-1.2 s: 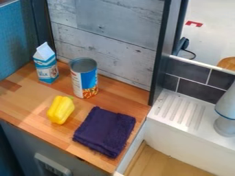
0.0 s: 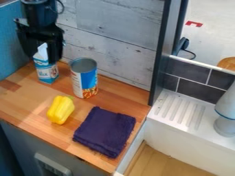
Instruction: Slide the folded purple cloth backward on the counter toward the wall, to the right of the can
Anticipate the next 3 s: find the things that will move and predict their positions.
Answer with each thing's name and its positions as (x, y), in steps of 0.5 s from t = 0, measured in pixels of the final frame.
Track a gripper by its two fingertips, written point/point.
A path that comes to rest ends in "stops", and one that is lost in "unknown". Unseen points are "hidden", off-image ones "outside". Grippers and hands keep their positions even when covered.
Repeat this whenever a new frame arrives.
folded purple cloth: (105, 131) (105, 131) (105, 131) (105, 131) (107, 128) (114, 120) (120, 112)
black robot gripper: (31, 58)/(52, 63) (33, 86)/(54, 97) (53, 113)/(75, 126) (69, 122)/(91, 133) (78, 124)/(99, 135) (90, 117)/(110, 126) (102, 109)/(122, 118)

